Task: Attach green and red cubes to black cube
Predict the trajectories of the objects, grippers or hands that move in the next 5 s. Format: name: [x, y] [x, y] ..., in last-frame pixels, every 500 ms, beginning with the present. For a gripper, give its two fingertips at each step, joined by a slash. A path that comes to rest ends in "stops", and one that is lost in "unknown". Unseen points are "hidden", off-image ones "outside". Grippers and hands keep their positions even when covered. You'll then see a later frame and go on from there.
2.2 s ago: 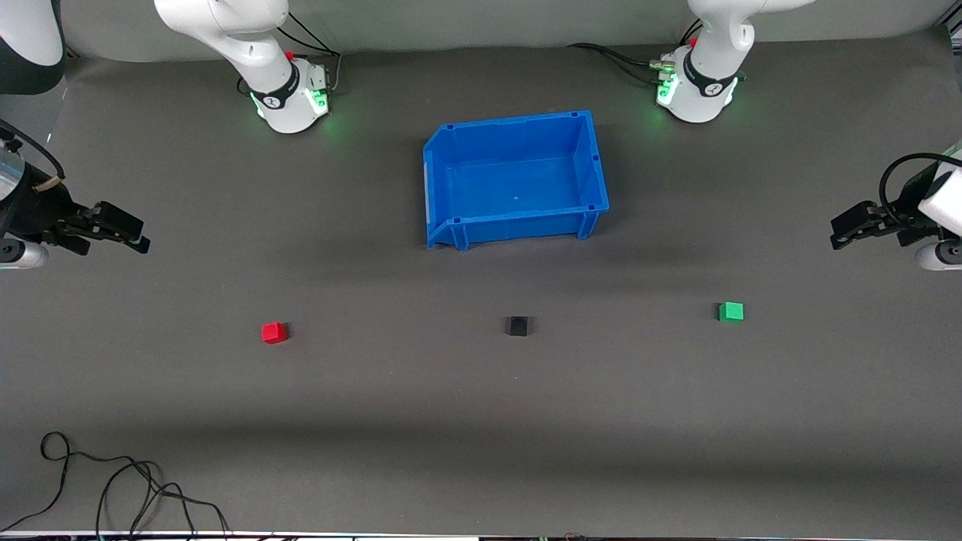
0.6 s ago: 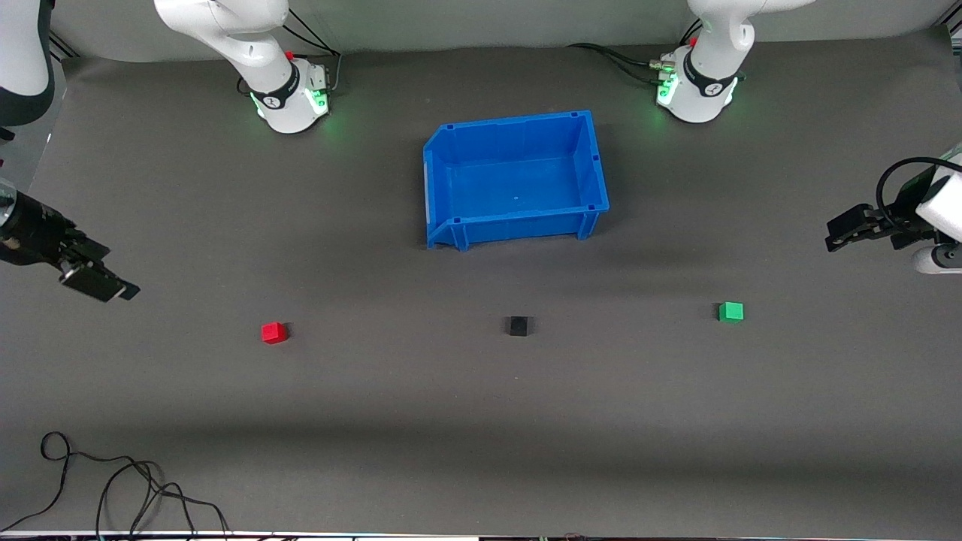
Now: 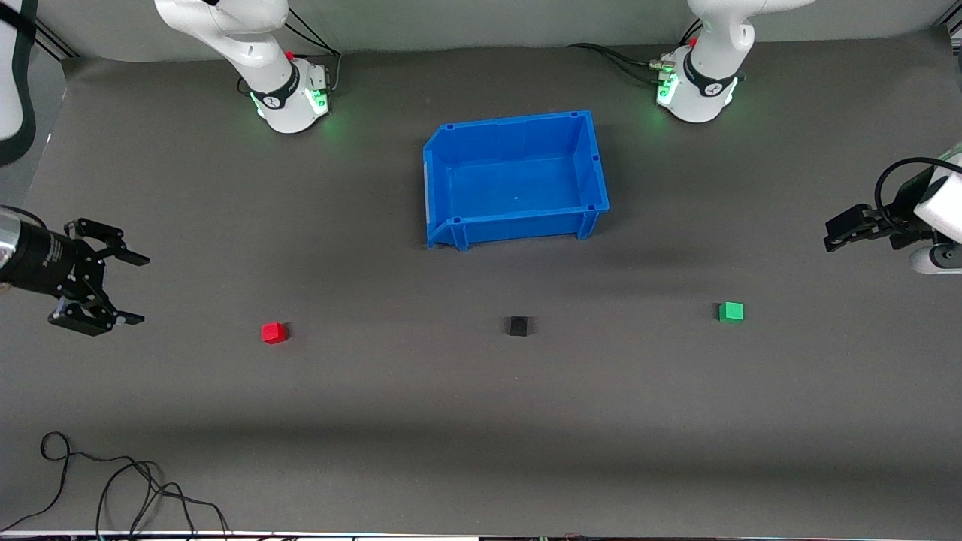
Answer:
robot's left gripper: [830, 246]/[890, 244] [829, 246]/[890, 244] [827, 247]/[887, 245] [825, 248]/[884, 247] [822, 249]/[882, 247] [810, 259]/[868, 257] [785, 291]/[831, 271] [762, 318]/[785, 281] [758, 335]/[758, 294] [748, 331]/[747, 295] [740, 328]/[739, 301]
robot's right gripper: [146, 265]/[141, 319] [179, 288]/[178, 339] [209, 314]/[210, 361] [243, 319]/[247, 360] [251, 321]/[256, 360] [251, 321]/[257, 360] [253, 320]/[259, 358] [255, 319]/[261, 357] [260, 319]/[267, 355] [265, 317]/[272, 353] [268, 318]/[274, 352]

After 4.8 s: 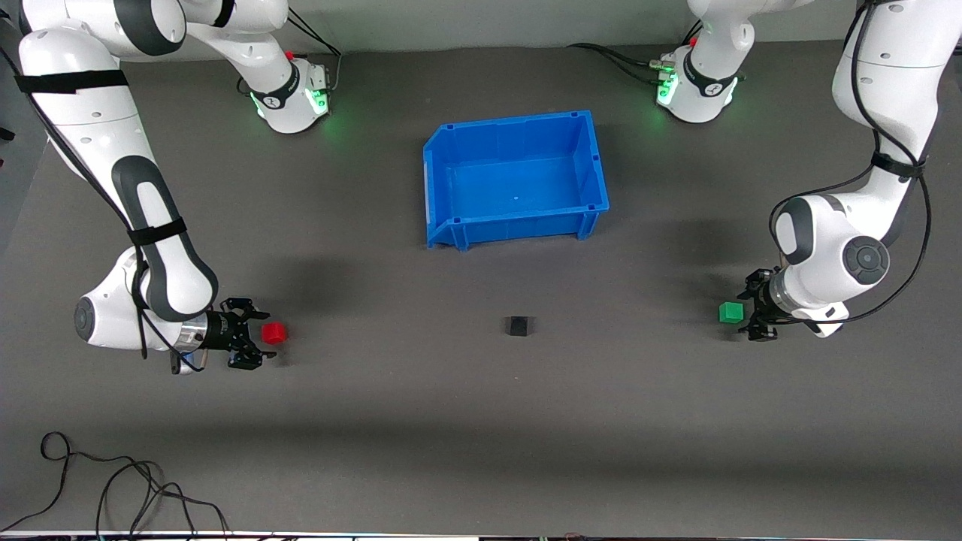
red cube: [274, 332] [274, 332] [274, 334] [275, 337] [308, 347] [401, 347] [472, 332] [486, 326] [498, 322] stops
green cube: [731, 313] [731, 314] [712, 328] [644, 330] [575, 326] [553, 325] [540, 323] [535, 324] stops
robot's left gripper: [743, 330]/[742, 299] [737, 322]/[737, 307] [720, 337]/[719, 321] [648, 339]/[645, 323] [582, 335]/[581, 320] [561, 333]/[559, 318] [547, 331]/[546, 316] [542, 333]/[541, 318] [538, 334]/[537, 319] [546, 353]/[543, 318] [637, 365]/[637, 318]
robot's right gripper: [267, 318]/[273, 353] [270, 323]/[274, 348] [267, 328]/[269, 344] [267, 332]/[269, 347] [300, 340]/[302, 357] [397, 340]/[396, 358] [466, 325]/[465, 342] [483, 319]/[482, 335] [491, 316]/[491, 332] [488, 316]/[486, 349] [429, 327]/[435, 369]

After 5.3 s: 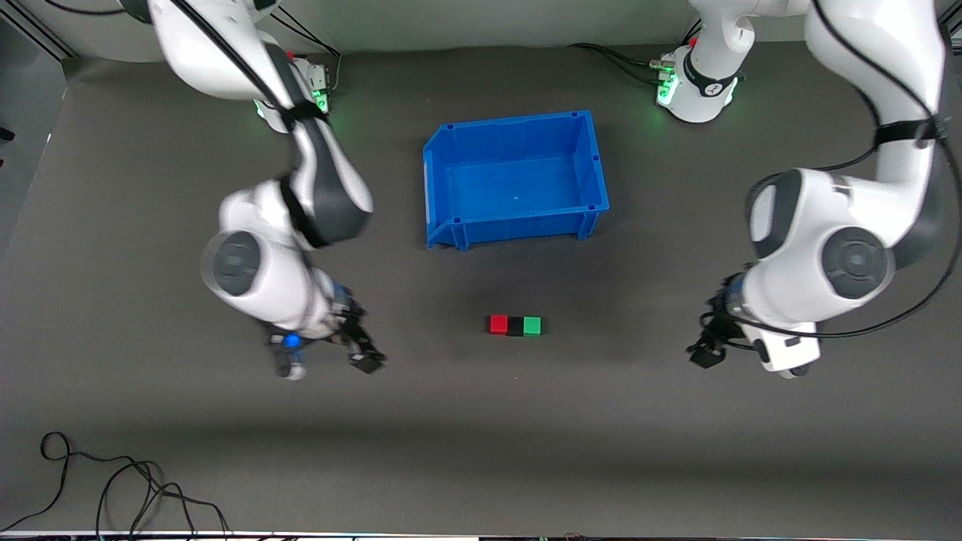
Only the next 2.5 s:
robot's left gripper: [692, 351]/[711, 307] [795, 311]/[843, 295] [814, 267]/[873, 267] [825, 245]/[887, 245] [833, 250]/[898, 249] [838, 263]/[903, 263]
robot's right gripper: [363, 318]/[381, 359] [212, 283]/[246, 317] [108, 256]/[158, 272] [62, 250]/[117, 251] [72, 250]/[127, 250] [76, 249]/[131, 249]

